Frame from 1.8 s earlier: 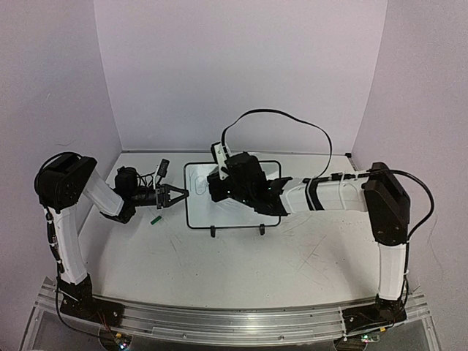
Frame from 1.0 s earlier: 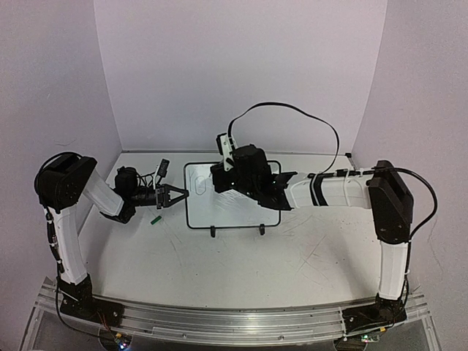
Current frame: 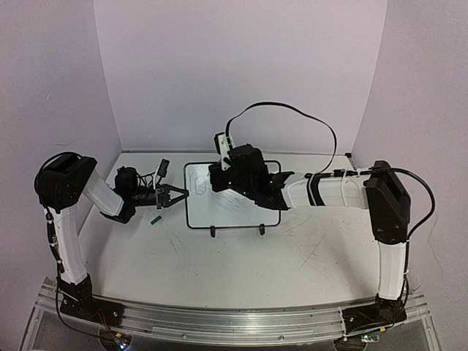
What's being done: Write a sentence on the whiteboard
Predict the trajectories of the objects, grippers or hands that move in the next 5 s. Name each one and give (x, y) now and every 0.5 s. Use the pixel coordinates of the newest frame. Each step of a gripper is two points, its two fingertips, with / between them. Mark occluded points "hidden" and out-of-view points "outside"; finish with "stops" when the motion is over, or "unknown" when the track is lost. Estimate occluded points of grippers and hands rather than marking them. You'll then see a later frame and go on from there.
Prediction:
white marker pen: (209, 174) (209, 179) (209, 184) (211, 189) (214, 185) (215, 180) (215, 175) (215, 174) (215, 178) (221, 180) (229, 178)
right gripper: (210, 174)/(212, 170) (210, 179)/(212, 175) (210, 184)/(212, 180) (212, 189)/(214, 184) (214, 185)/(216, 181) (215, 180)/(217, 176) (215, 175)/(217, 172) (216, 174)/(218, 170) (216, 178)/(218, 174) (222, 180)/(224, 177) (231, 178)/(233, 174)

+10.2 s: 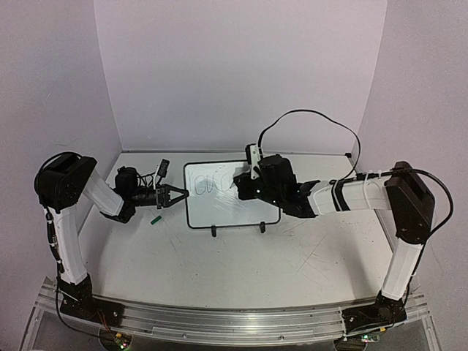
white marker pen: (233, 184) (236, 182) (238, 176) (239, 178) (241, 182) (247, 175) (245, 173) (244, 171) (244, 177) (244, 184) (244, 176)
right gripper: (235, 184)/(237, 180) (238, 182)/(240, 178) (240, 176)/(242, 172) (240, 178)/(242, 174) (242, 181)/(244, 177) (249, 175)/(251, 171) (247, 172)/(249, 169) (245, 170)/(247, 167) (245, 176)/(247, 173) (245, 183)/(247, 179) (246, 175)/(248, 172)

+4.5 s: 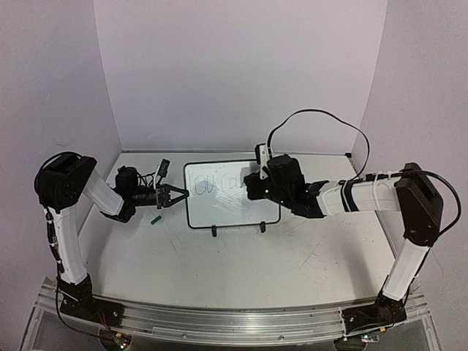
white marker pen: (244, 184) (244, 176) (245, 174) (249, 176) (251, 179) (250, 180) (229, 184) (211, 191) (207, 193) (254, 177) (256, 176)
right gripper: (245, 183)/(247, 179) (246, 175)/(248, 172) (246, 173)/(248, 169) (250, 175)/(252, 171) (252, 179)/(254, 175) (251, 179)/(253, 176) (230, 184)/(231, 180) (212, 190)/(213, 186) (207, 193)/(209, 189) (254, 177)/(256, 173) (256, 176)/(258, 172)

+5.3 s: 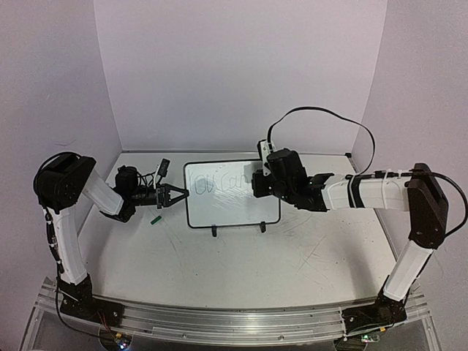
white marker pen: (253, 180) (253, 180) (253, 180) (237, 189) (255, 175) (254, 179) (252, 180) (252, 181) (253, 183) (249, 178) (215, 195)
right gripper: (253, 180)/(255, 176) (253, 180)/(255, 176) (253, 180)/(255, 176) (237, 189)/(239, 184) (254, 175)/(257, 171) (254, 179)/(256, 175) (252, 180)/(255, 176) (252, 180)/(254, 176) (253, 182)/(255, 178) (249, 178)/(251, 174) (215, 194)/(217, 189)

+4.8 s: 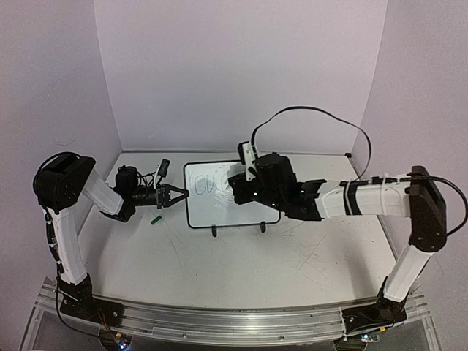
white marker pen: (229, 186) (198, 205) (196, 202) (195, 200) (195, 203) (199, 213) (203, 204) (203, 199) (204, 199) (205, 203) (205, 207)
right gripper: (230, 185)/(232, 181) (199, 204)/(200, 200) (197, 202)/(198, 197) (195, 200)/(197, 196) (195, 203)/(197, 199) (199, 213)/(200, 208) (203, 204)/(205, 199) (203, 199)/(205, 195) (204, 199)/(205, 194) (205, 203)/(207, 199) (205, 207)/(207, 203)

